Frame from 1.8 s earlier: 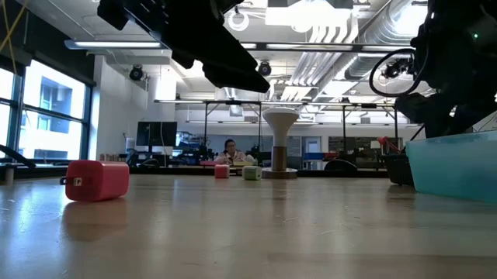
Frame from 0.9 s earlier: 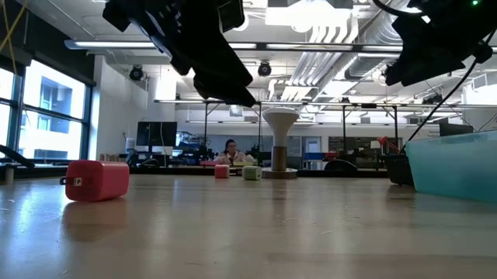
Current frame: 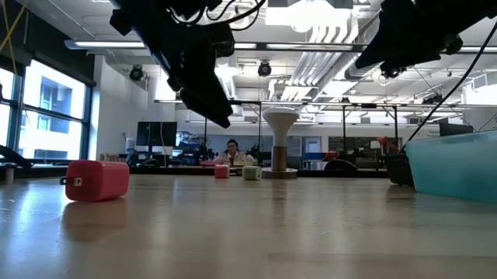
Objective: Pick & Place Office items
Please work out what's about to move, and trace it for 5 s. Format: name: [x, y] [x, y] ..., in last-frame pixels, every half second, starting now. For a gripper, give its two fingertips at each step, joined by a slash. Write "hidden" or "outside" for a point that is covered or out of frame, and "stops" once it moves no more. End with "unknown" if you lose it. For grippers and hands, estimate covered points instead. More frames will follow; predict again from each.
red USB wall charger: [222, 171] [222, 171] [222, 171] [222, 171] [222, 171] [222, 171] [222, 171] [222, 171] [223, 172] [221, 171] [216, 120]
robot's left gripper: [228, 125]/[230, 115] [213, 139]/[212, 140] [221, 150]/[225, 151] [219, 151]/[226, 156] [218, 154]/[226, 157] [218, 164]/[225, 168] [220, 171]/[226, 179] [226, 171]/[233, 180] [221, 180]/[226, 185] [224, 183]/[227, 185] [221, 132]/[224, 134]
robot's right gripper: [357, 64]/[380, 67] [344, 57]/[365, 62] [341, 55]/[361, 61] [342, 58]/[361, 66] [342, 58]/[361, 65] [339, 61]/[359, 68] [338, 72]/[358, 78] stops

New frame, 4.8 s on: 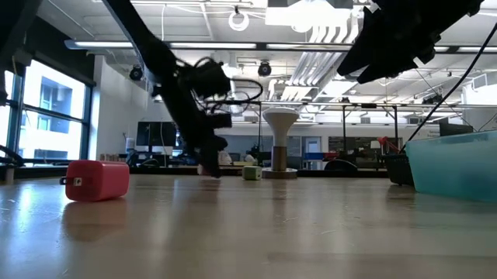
red USB wall charger: [207, 168] [229, 48] hidden hidden [290, 0] [297, 1] [304, 1] hidden [424, 59] hidden hidden
robot's left gripper: [213, 171]/[217, 174] [242, 53]/[244, 47] outside outside outside outside outside outside outside [322, 5]/outside [321, 15]/outside
robot's right gripper: [340, 74]/[358, 81] [333, 67]/[351, 78] outside outside outside outside outside outside [416, 60]/[410, 65] outside outside

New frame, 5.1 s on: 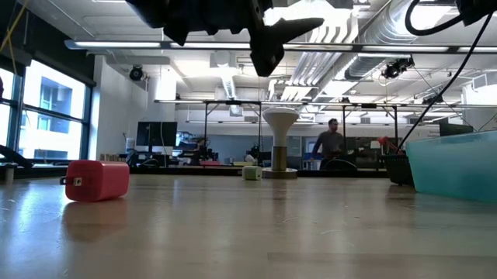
robot's left gripper: [322, 19]/outside [318, 37]/outside [318, 37]/outside [316, 42]/outside [311, 57]/[309, 9] [311, 57]/[309, 10] [311, 57]/[309, 10] [311, 57]/[309, 9] [309, 53]/[305, 3] [310, 46]/outside [306, 24]/outside
robot's right gripper: outside outside outside outside outside outside outside outside outside [484, 157]/[491, 153] [430, 118]/[440, 117]

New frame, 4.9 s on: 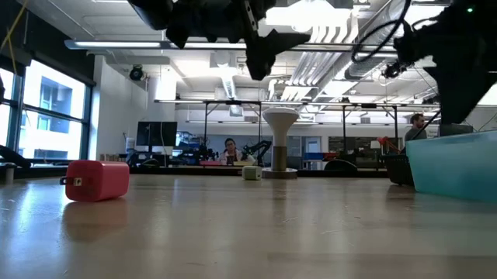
red USB wall charger: [96, 181] [96, 181] [96, 181] [96, 181] [96, 181] [96, 181] [96, 181] [95, 181] [91, 181] [81, 181] [105, 142]
robot's left gripper: [308, 36]/outside outside [159, 66]/[147, 37] [122, 95]/[118, 70] [111, 123]/[59, 111] [129, 117]/[64, 121] [138, 129]/[71, 139] [125, 186]/[57, 193] [124, 188]/[56, 196] [104, 196]/[62, 200] [134, 157]/[105, 167]
robot's right gripper: [447, 125]/[457, 124] [375, 87]/[385, 93] [336, 46]/[342, 59] [341, 58]/[346, 69] [341, 59]/[346, 69] [341, 59]/[346, 69] [340, 58]/[345, 69] [339, 56]/[344, 67] [338, 56]/[344, 67] [338, 55]/[343, 67] [333, 47]/[339, 61]

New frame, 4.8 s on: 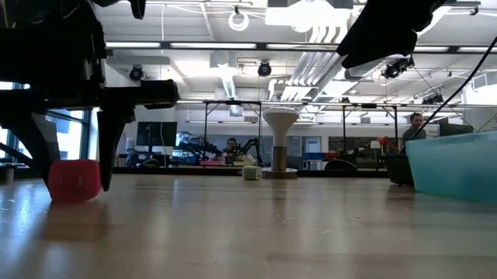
red USB wall charger: [75, 181] [151, 84] [206, 34] [232, 27] [245, 28] [249, 23] [253, 16] [258, 21] [259, 24] [260, 26] [276, 28]
robot's left gripper: [107, 190]/[72, 196] [168, 89]/[148, 104] [213, 37]/[207, 54] [235, 27]/[234, 42] [249, 27]/[248, 43] [249, 26]/[249, 42] [258, 19]/[258, 35] [260, 25]/[261, 40] [263, 21]/[265, 36] [262, 22]/[264, 37] [265, 15]/[266, 33]
robot's right gripper: [339, 55]/[344, 67] [312, 35]/[319, 55] [265, 8]/[274, 33] outside/[266, 22] outside/[260, 20] outside/[267, 30] outside/[265, 32] [246, 5]/[264, 38] [248, 15]/[261, 38] [250, 28]/[258, 41] [252, 34]/[260, 46]

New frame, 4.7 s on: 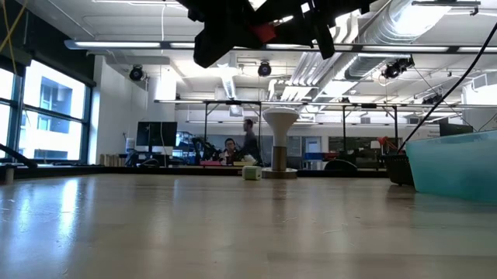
red USB wall charger: [260, 26] [286, 29] [312, 32] hidden hidden hidden hidden hidden hidden hidden hidden
robot's left gripper: [263, 20]/[265, 37] [263, 7]/[263, 27] outside/[265, 2] [251, 24]/[249, 22] [233, 75]/[232, 64] [234, 77]/[232, 68] [236, 75]/[235, 65] [237, 74]/[236, 64] [237, 74]/[237, 63] [236, 69]/[231, 58] [236, 85]/[235, 78]
robot's right gripper: [251, 30]/[259, 43] [254, 37]/[262, 49] [285, 40]/[291, 48] [361, 34]/[360, 43] [495, 65]/[485, 78] outside outside outside outside [491, 108]/[487, 107] [401, 64]/[403, 71]

